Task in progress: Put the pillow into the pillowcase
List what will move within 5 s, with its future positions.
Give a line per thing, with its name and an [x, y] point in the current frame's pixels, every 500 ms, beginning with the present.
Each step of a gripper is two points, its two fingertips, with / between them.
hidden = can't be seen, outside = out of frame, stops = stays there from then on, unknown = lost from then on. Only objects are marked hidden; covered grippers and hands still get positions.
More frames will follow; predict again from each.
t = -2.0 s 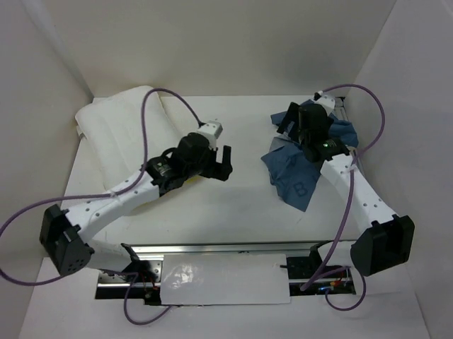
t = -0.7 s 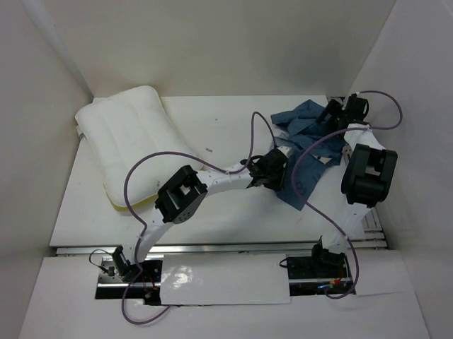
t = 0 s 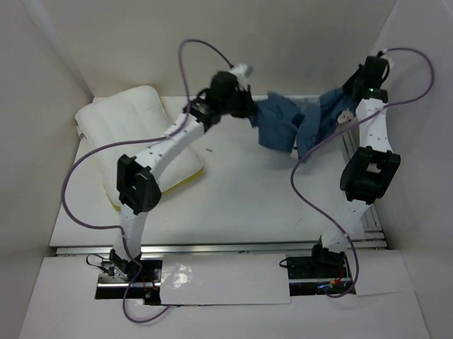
blue cartoon-print pillowcase: [301, 122] [278, 83] [267, 115] [273, 129] [260, 162] [260, 162] [260, 162] [260, 162] [260, 160] [259, 148] [274, 66]
robot's left gripper: [255, 109]/[255, 109] [190, 73]/[190, 73] [155, 87]/[155, 87] [159, 84]/[159, 84] [151, 119]/[171, 115] [250, 136]/[270, 146] [246, 147]/[267, 150] [256, 153]/[256, 153] [241, 129]/[241, 129] [207, 89]/[207, 89] [173, 26]/[173, 26]
robot's right gripper: [349, 87]/[349, 87] [369, 54]/[369, 54] [378, 58]/[378, 58] [354, 68]/[357, 70] [316, 114]/[335, 126] [334, 150]/[348, 168] [336, 152]/[348, 171] [332, 155]/[344, 174] [316, 161]/[328, 176] [327, 140]/[327, 140] [376, 10]/[376, 10]

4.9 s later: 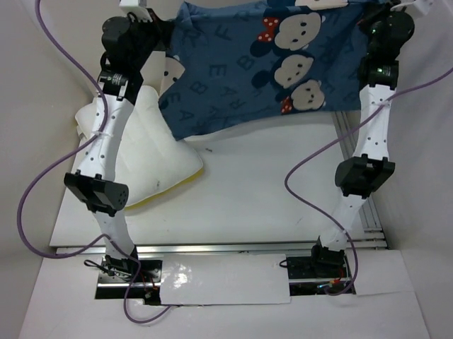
white pillow with yellow edge: [137, 147] [137, 147] [137, 147] [137, 147] [136, 146] [135, 146] [131, 148] stops
blue cartoon-print pillowcase: [262, 62] [301, 91] [256, 159] [257, 159] [263, 161] [270, 164] [275, 165] [277, 165] [277, 165] [276, 164] [273, 162]
robot's left gripper: [172, 23]/[172, 23] [212, 149]/[212, 149] [209, 179]/[225, 192] [156, 170]/[178, 161] [138, 180]/[159, 169] [147, 173]/[147, 173] [122, 178]/[140, 165] [198, 140]/[211, 139] [218, 163]/[224, 163] [210, 158]/[210, 158] [197, 156]/[197, 156]
robot's right gripper: [370, 6]/[370, 6] [365, 97]/[366, 98] [329, 107]/[348, 119] [265, 140]/[286, 143] [275, 151]/[292, 153] [322, 161]/[322, 161] [302, 152]/[322, 159] [260, 153]/[269, 154] [252, 165]/[258, 165] [248, 161]/[264, 162] [248, 158]/[257, 158]

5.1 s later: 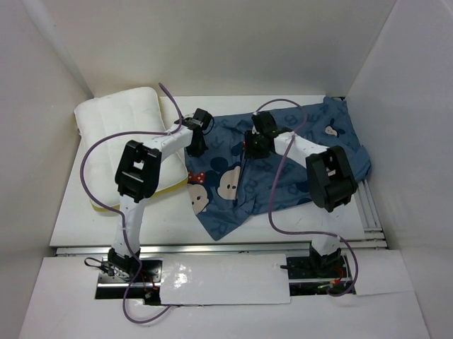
white pillow with yellow edge: [127, 149] [127, 149] [127, 149] [127, 149] [127, 149] [127, 149] [127, 149] [129, 148] [136, 145] [168, 138] [183, 135]
robot's left gripper: [197, 156]/[197, 156] [197, 156]/[197, 156] [197, 150]/[197, 150] [197, 136]/[197, 136] [168, 133]/[190, 131] [143, 202]/[166, 198] [147, 193]/[170, 188] [132, 181]/[151, 172] [151, 163]/[151, 163] [188, 149]/[188, 149] [217, 144]/[217, 144]
robot's right gripper: [245, 157]/[254, 158] [242, 160]/[248, 160] [247, 151]/[247, 151] [252, 131]/[252, 131] [251, 135]/[251, 135] [253, 141]/[253, 141] [253, 141]/[253, 141] [255, 140]/[255, 140] [254, 140]/[254, 140] [252, 137]/[252, 137] [247, 137]/[247, 137]

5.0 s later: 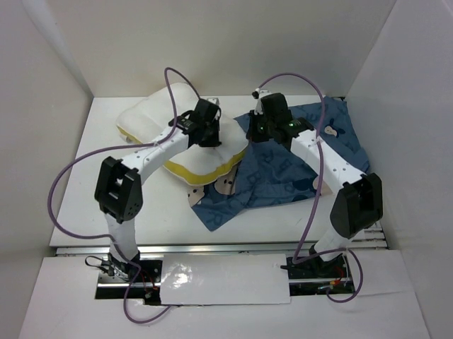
white pillow with yellow edge: [183, 135] [188, 137] [191, 141] [190, 138] [191, 133] [196, 127] [196, 130] [198, 132] [199, 132] [190, 140] [195, 155]
blue cartoon-print pillowcase: [273, 158] [274, 158] [275, 158] [276, 157] [280, 153] [288, 142] [288, 144] [287, 146] [286, 147] [282, 155] [286, 154]
robot's left gripper: [217, 144]/[217, 144] [227, 145]/[237, 144] [191, 163]/[212, 169] [209, 184]/[220, 192] [222, 169]/[222, 169] [246, 158]/[246, 158] [236, 148]/[256, 150] [207, 155]/[229, 162] [217, 145]/[222, 146] [211, 145]/[211, 145] [228, 151]/[228, 151]
robot's right gripper: [247, 137]/[247, 137] [245, 137]/[245, 137] [254, 140]/[254, 140] [250, 142]/[250, 142] [243, 147]/[243, 147] [237, 140]/[237, 140] [249, 137]/[249, 137] [252, 145]/[252, 145] [248, 144]/[248, 144] [239, 135]/[239, 135] [227, 145]/[227, 145]

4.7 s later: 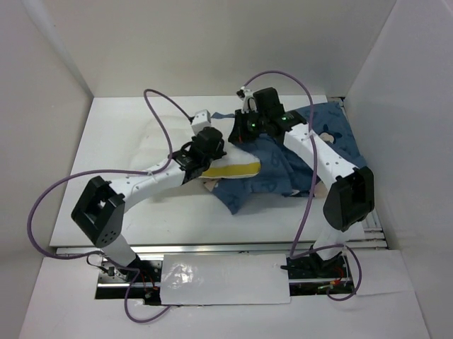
white pillow with yellow edge: [191, 152] [197, 157] [198, 158] [199, 156] [200, 153] [200, 151] [200, 153] [198, 154] [196, 158] stops
blue cartoon-print pillowcase: [285, 154] [287, 155] [287, 155] [288, 153] [288, 151] [288, 150] [289, 151] [289, 154] [283, 163] stops
robot's left gripper: [220, 145]/[220, 145] [225, 154]/[225, 154] [208, 165]/[229, 162] [207, 173]/[222, 189] [217, 169]/[217, 169] [216, 166]/[216, 166] [222, 161]/[222, 161] [224, 164]/[224, 164] [210, 176]/[223, 176] [182, 169]/[205, 167] [191, 145]/[212, 144]
robot's right gripper: [229, 140]/[229, 140] [226, 148]/[226, 148] [231, 146]/[251, 146] [262, 149]/[284, 152] [271, 187]/[292, 189] [261, 185]/[277, 185] [256, 180]/[256, 180] [219, 186]/[219, 186] [212, 203]/[220, 192] [234, 163]/[254, 156] [240, 131]/[254, 130]

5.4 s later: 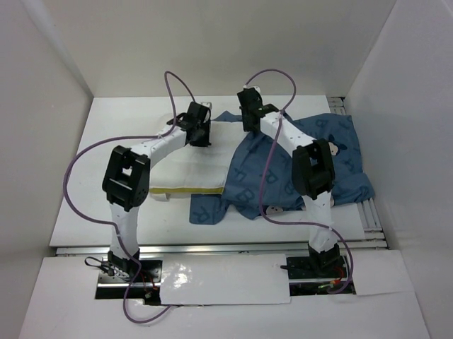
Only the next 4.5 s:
white pillow with yellow edge: [197, 157] [193, 160] [189, 163] [184, 170] [186, 173] [190, 176] [193, 179] [192, 178] [192, 176] [193, 174]
blue cartoon-print pillowcase: [282, 165] [280, 162] [276, 157] [263, 149] [250, 142] [240, 137] [236, 138] stops
robot's left gripper: [207, 145]/[207, 145] [205, 143]/[205, 143] [205, 146]/[205, 146] [200, 141]/[200, 141] [203, 147]/[203, 147] [195, 140]/[201, 143] [197, 153]/[216, 166] [210, 195]/[228, 210] [214, 193]/[214, 193] [217, 183]/[217, 183]
robot's right gripper: [253, 128]/[253, 128] [233, 120]/[233, 120] [203, 128]/[203, 128] [201, 113]/[201, 113] [188, 122]/[188, 122] [181, 135]/[195, 133] [216, 120]/[237, 119] [256, 163]/[278, 165] [258, 176]/[278, 177] [249, 175]/[268, 174]

